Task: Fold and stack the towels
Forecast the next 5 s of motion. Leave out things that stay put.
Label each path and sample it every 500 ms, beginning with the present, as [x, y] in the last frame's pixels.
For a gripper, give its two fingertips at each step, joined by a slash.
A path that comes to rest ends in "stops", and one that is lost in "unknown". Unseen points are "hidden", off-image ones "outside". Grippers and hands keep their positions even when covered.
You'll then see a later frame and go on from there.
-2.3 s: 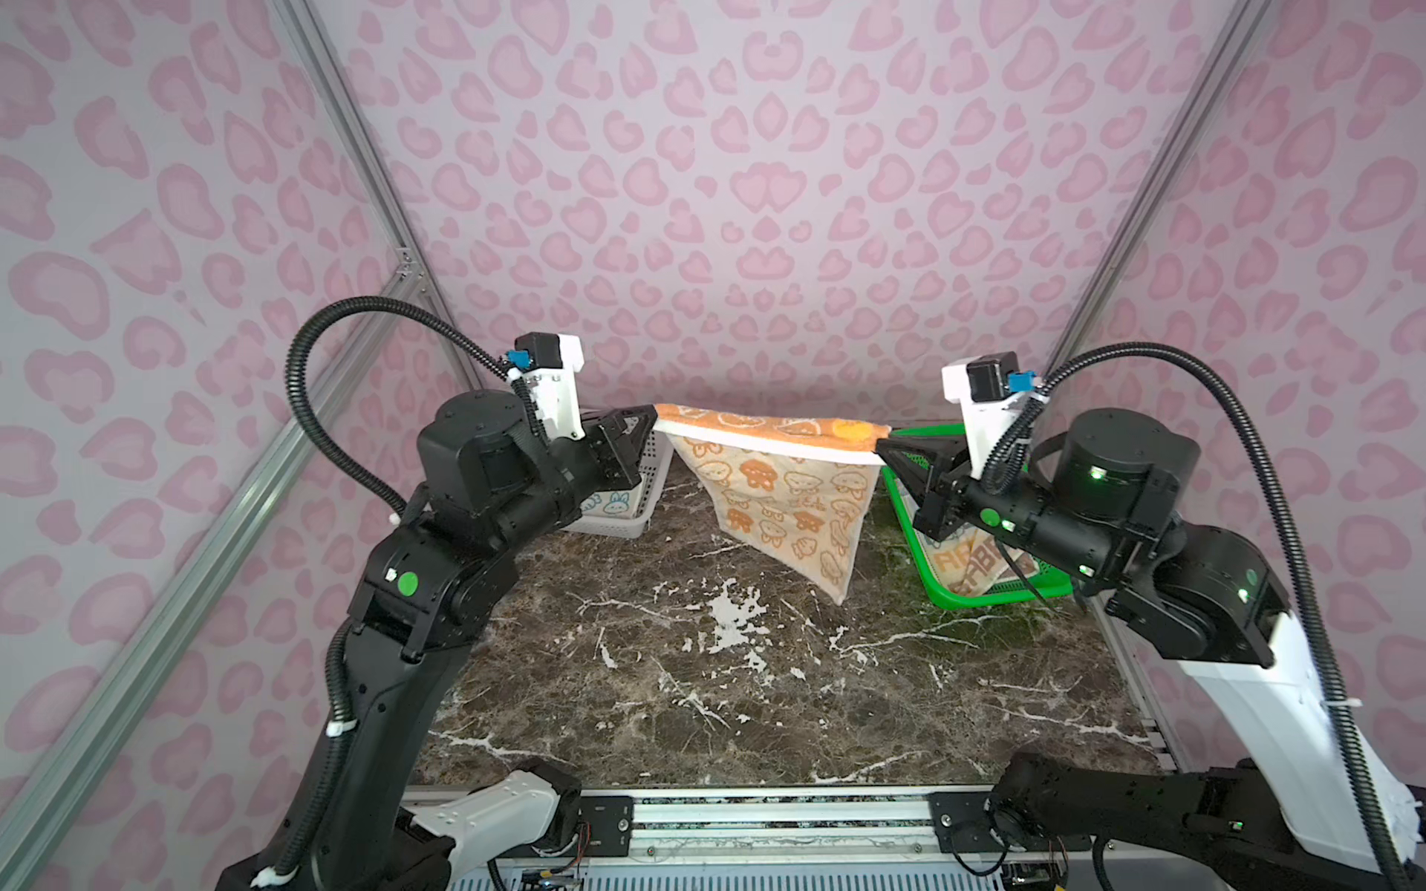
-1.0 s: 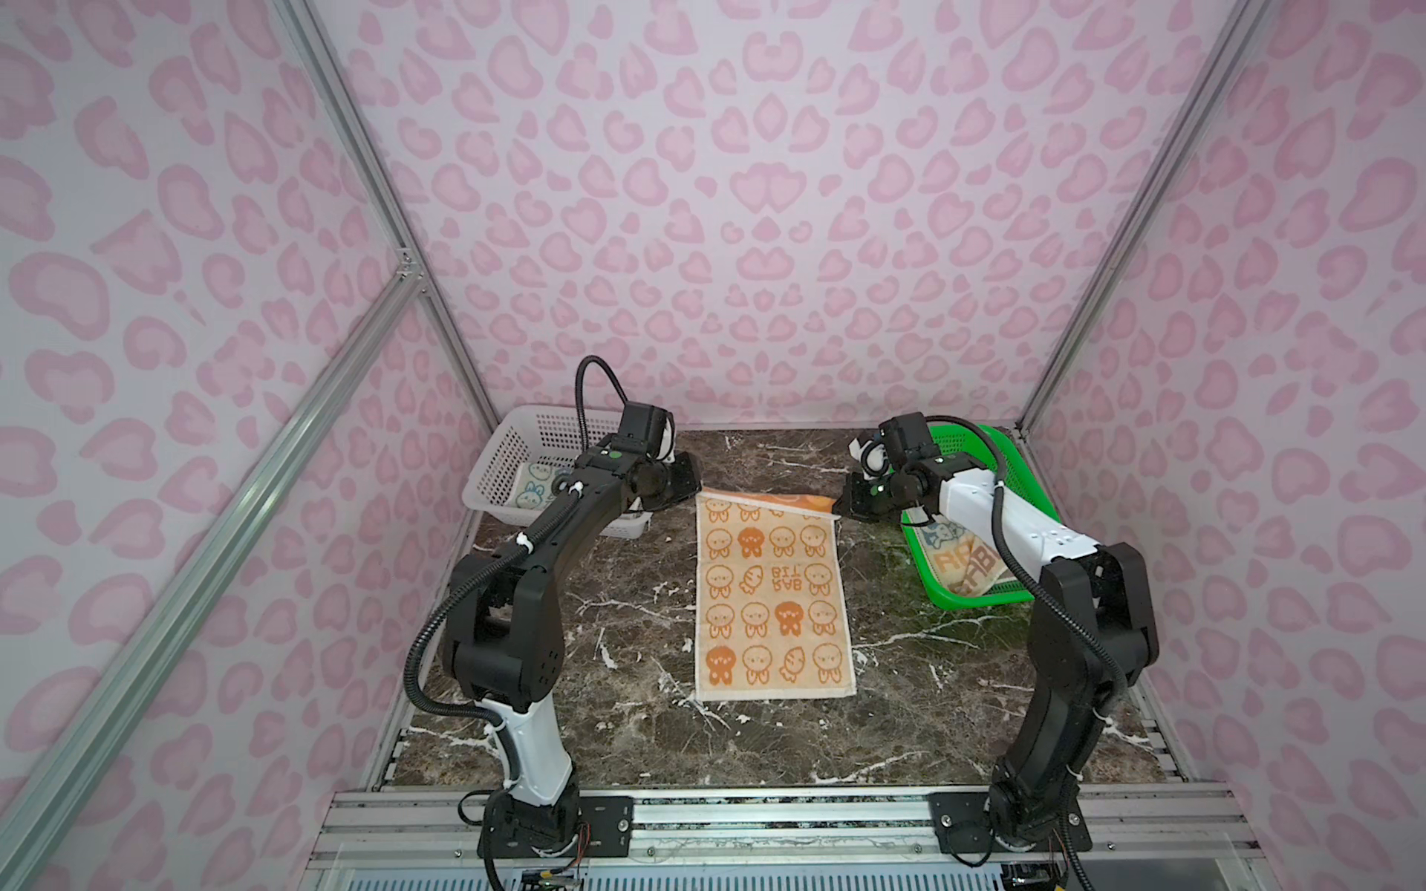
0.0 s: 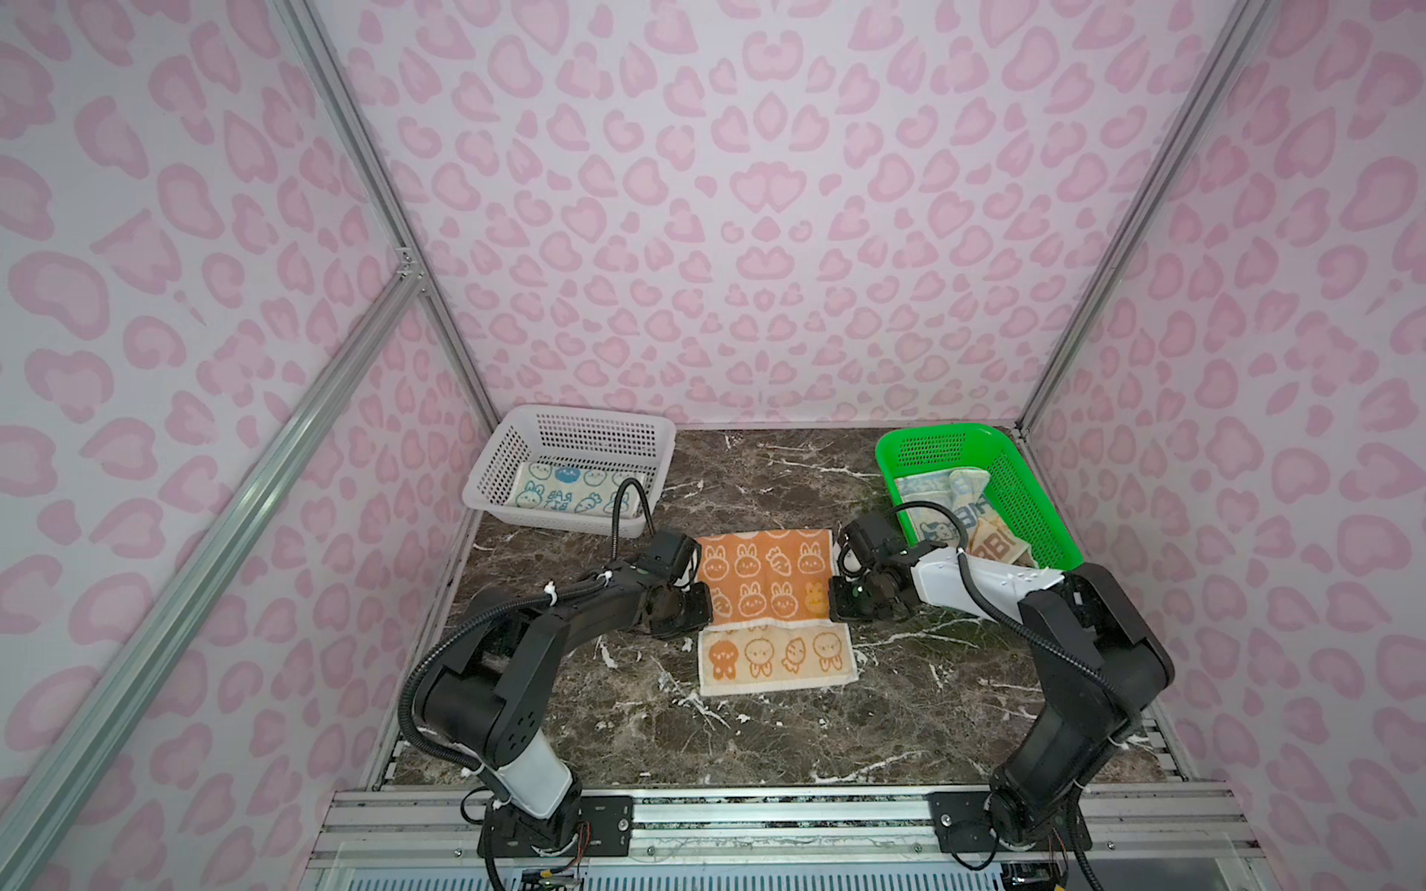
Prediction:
orange bunny-print towel: [773, 610] [771, 579] [769, 576] [764, 570] [761, 561] [764, 566] [764, 571] [764, 572] stops
robot's left gripper: [705, 624]/[706, 623] [702, 564]/[704, 563] [703, 578]/[705, 578] [705, 627]/[706, 627] [697, 578]/[699, 577] [696, 595]/[698, 594] [701, 616]/[702, 616] [698, 617]/[699, 616] [695, 613]/[696, 613] [700, 629]/[702, 629] [699, 624]/[701, 624]
robot's right gripper: [833, 615]/[834, 615] [819, 553]/[820, 554] [834, 564]/[835, 564] [830, 616]/[831, 616] [822, 569]/[823, 569] [833, 593]/[835, 593] [832, 608]/[833, 608] [832, 609]/[833, 609] [833, 605]/[835, 605] [832, 613]/[833, 614] [833, 599]/[835, 599]

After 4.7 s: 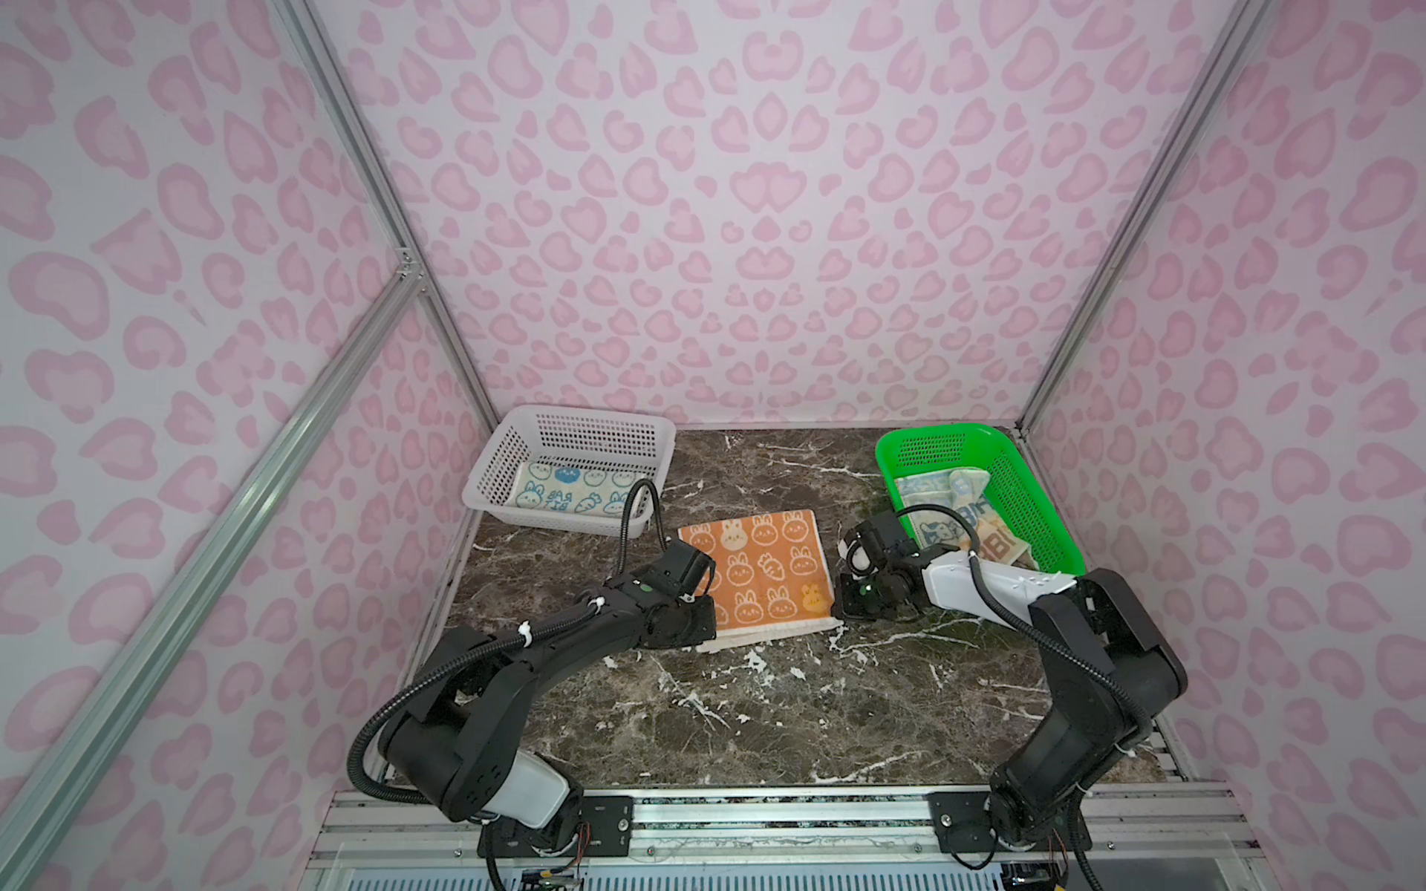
robot's left gripper: [701, 630]/[703, 630] [701, 641]/[703, 641] [704, 652]/[714, 651] [691, 610]/[725, 611] [689, 606]/[740, 591] [707, 613]/[756, 598] [701, 571]/[750, 557] [713, 528]/[753, 502] [709, 539]/[747, 513] stops
robot's right gripper: [833, 612]/[834, 612] [835, 610]/[836, 610] [834, 617]/[837, 617] [812, 595]/[854, 598] [792, 593]/[833, 602] [793, 608]/[833, 617] [805, 570]/[847, 580] [788, 491]/[820, 516] [757, 498]/[784, 525] [770, 495]/[798, 519] [783, 506]/[817, 525]

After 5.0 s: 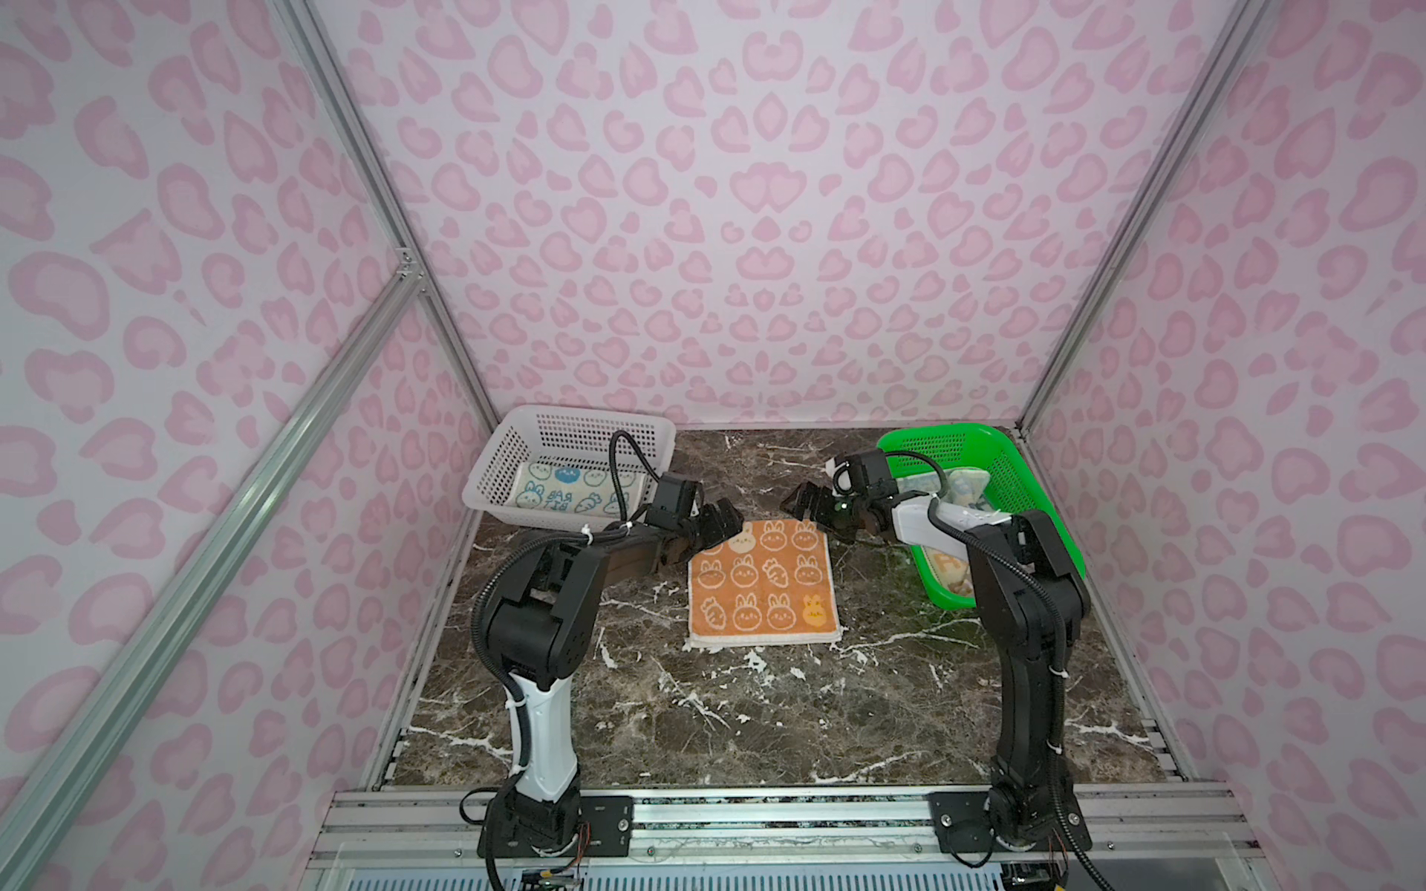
robot's left gripper: [704, 543]/[742, 521] [698, 536]/[745, 525] [697, 530]/[747, 532] [695, 527]/[744, 534] [675, 537]/[719, 538] [685, 531]/[717, 531] [688, 529]/[708, 529] [694, 529]/[702, 529] [698, 528]/[699, 528] [696, 528]/[697, 528] [697, 540]/[699, 541]
robot's right gripper: [783, 506]/[817, 525] [789, 498]/[831, 505] [805, 519]/[831, 518] [809, 521]/[824, 521] [816, 524]/[817, 524] [816, 524]/[817, 524] [817, 525]/[819, 525] [819, 526]/[820, 526] [822, 519]/[823, 519] [826, 518]/[828, 518] [836, 539]/[837, 539]

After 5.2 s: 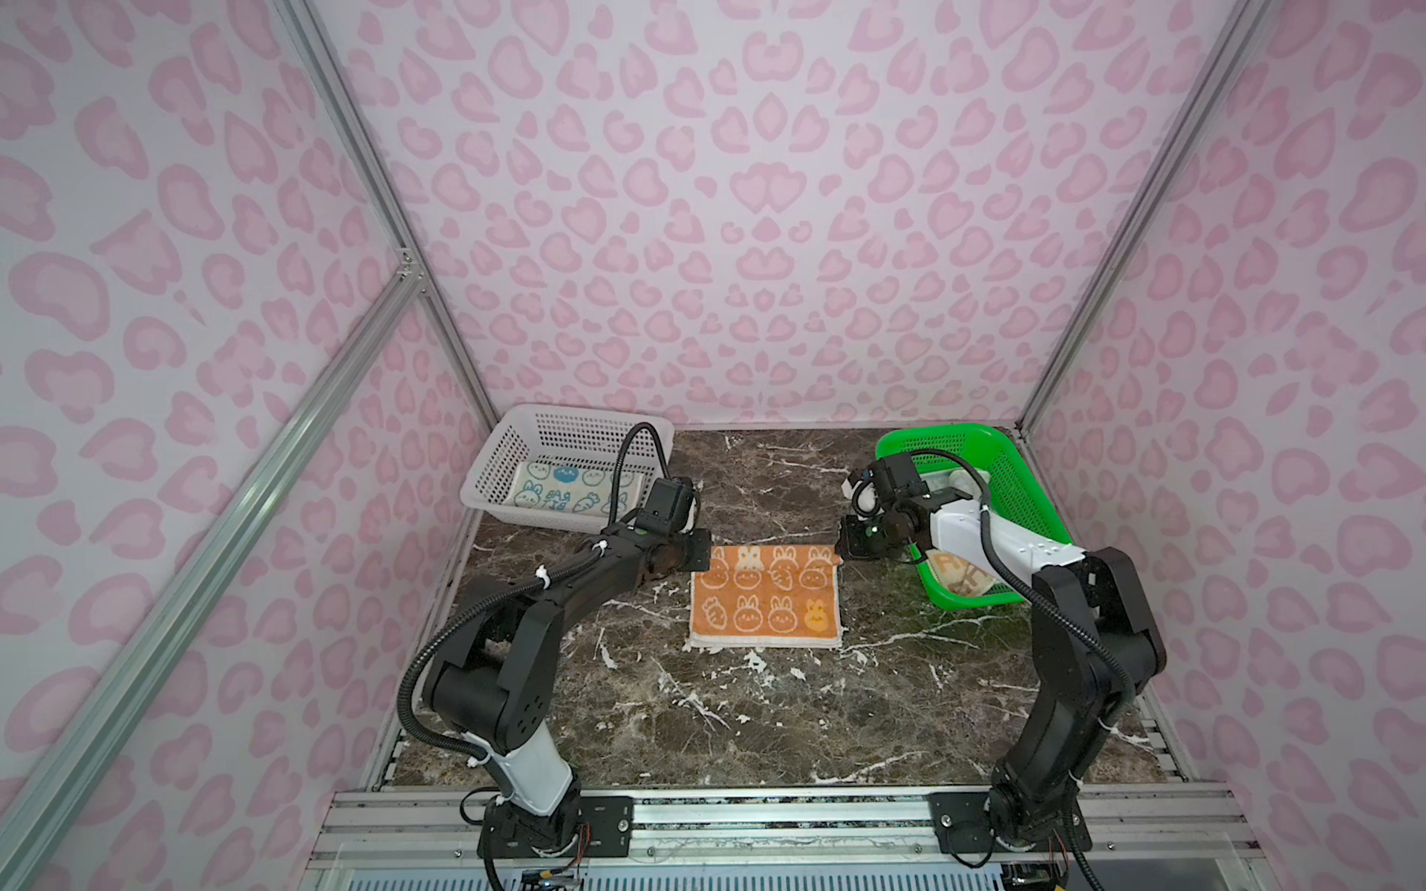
robot's left gripper: [697, 550]/[698, 550] [696, 568]/[697, 568] [694, 579]/[696, 579] [692, 599]/[694, 598] [684, 605]/[708, 604] [696, 586]/[727, 583] [698, 631]/[728, 625] [688, 614]/[722, 611] [688, 611]/[720, 610] [695, 611]/[715, 610] [720, 601]/[722, 601]
robot's right gripper: [837, 549]/[838, 549] [839, 581]/[840, 581] [839, 596]/[840, 596] [838, 613]/[839, 613] [831, 612]/[848, 612] [798, 597]/[840, 600] [789, 622]/[829, 629] [802, 613]/[847, 615] [792, 619]/[836, 616] stops

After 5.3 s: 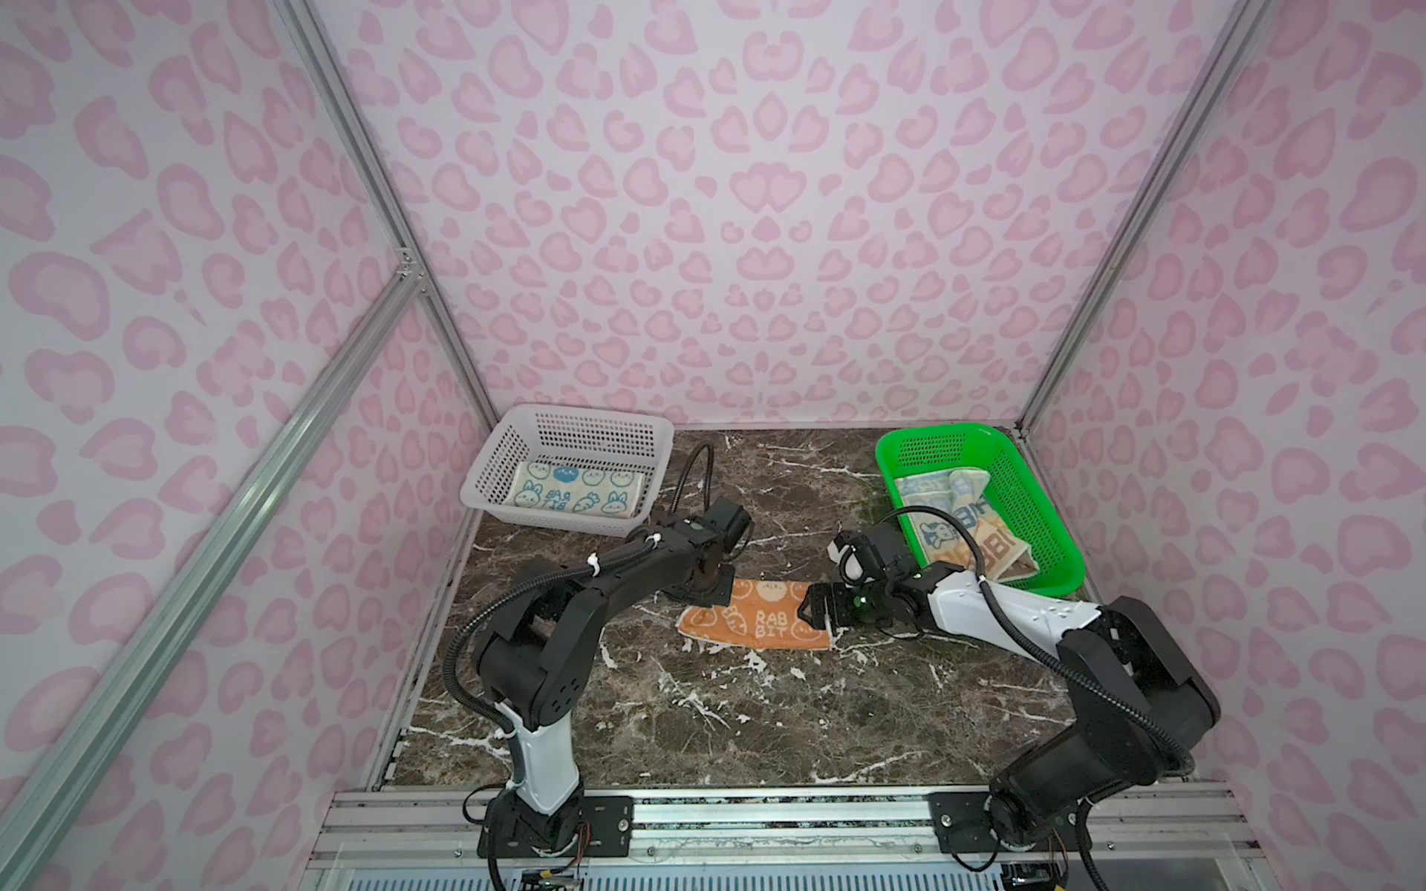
orange bunny-print towel: [757, 615] [693, 552] [657, 512] [651, 477] [629, 474] [601, 484] [592, 486] stops
robot's left gripper: [701, 595]/[703, 596] [660, 502]/[663, 503] [626, 455]/[629, 456] [597, 425]/[599, 426] [569, 442]/[571, 443] [557, 445]/[559, 446] [549, 441]/[551, 442] [542, 457]/[546, 459] [520, 440]/[566, 458] [621, 398]/[673, 420] [800, 440]/[839, 478]
robot's right gripper: [798, 614]/[845, 613] [784, 571]/[829, 568] [735, 545]/[777, 536] [704, 527]/[747, 518] [692, 515]/[735, 506] [703, 525]/[746, 518] [705, 519]/[747, 514] [704, 516]/[745, 512] [718, 506]/[761, 500] [856, 478]/[909, 485] [959, 519]/[1011, 548]

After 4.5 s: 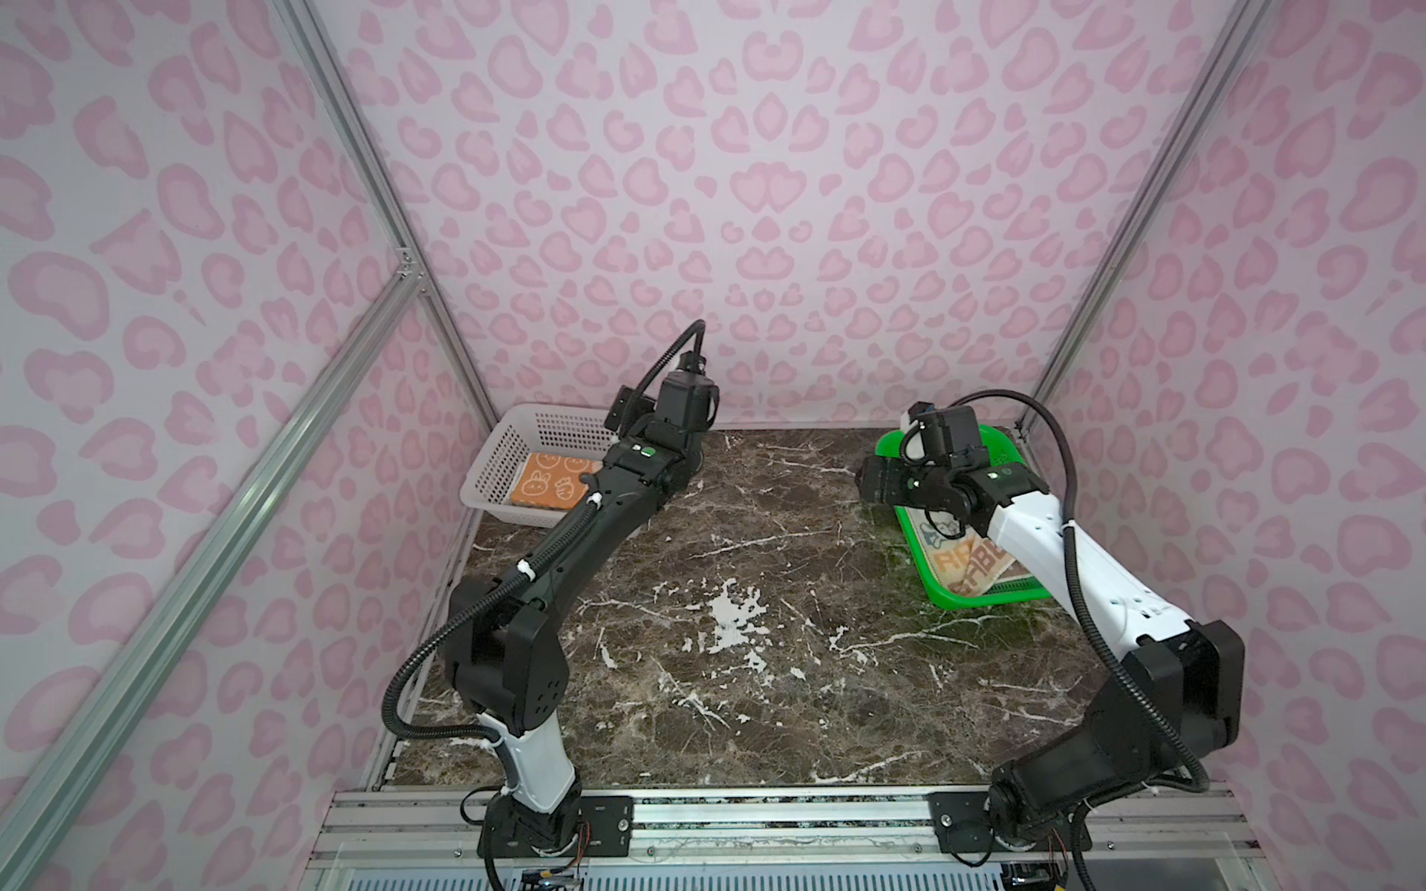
multicolored lettered towel: [965, 530] [965, 530] [967, 534] [971, 535] [969, 523] [918, 472] [784, 499] [775, 523] [817, 521] stops
robot's left gripper: [621, 398]/[673, 420] [800, 440]/[839, 478] [858, 463]/[893, 504] [855, 487]/[893, 527] [842, 488]/[888, 526] [775, 479]/[834, 503] [663, 507]/[729, 513] [656, 524]/[721, 528] [677, 550]/[737, 557] [689, 564]/[747, 569] [693, 576]/[751, 579]
robot's right gripper: [856, 478]/[909, 485] [959, 519]/[1011, 548] [963, 546]/[979, 556] [979, 522]/[980, 523] [997, 484]/[998, 485] [912, 408]/[913, 409] [790, 441]/[791, 441] [804, 440]/[806, 440] [809, 448]/[852, 459] [825, 574]/[865, 576] [826, 592]/[849, 592]

